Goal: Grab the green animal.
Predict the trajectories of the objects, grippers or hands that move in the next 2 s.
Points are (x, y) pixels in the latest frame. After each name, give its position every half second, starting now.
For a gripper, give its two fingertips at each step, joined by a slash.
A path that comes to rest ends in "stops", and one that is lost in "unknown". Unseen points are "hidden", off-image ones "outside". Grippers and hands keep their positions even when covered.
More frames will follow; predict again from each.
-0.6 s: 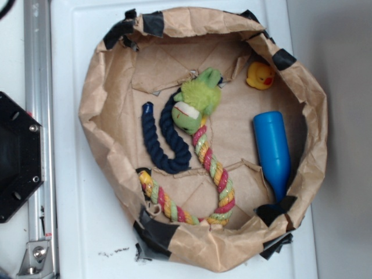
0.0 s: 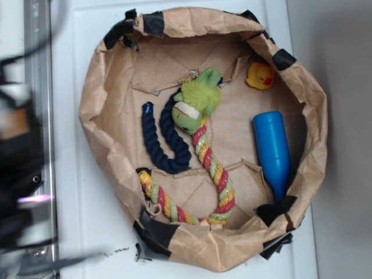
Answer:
green plush animal: (196, 102) (197, 102) (200, 102) (218, 112) (243, 129)
black robot gripper: outside (141, 82)/(162, 120) (180, 86)/(217, 108) (205, 96)/(238, 121) (239, 108)/(264, 146)

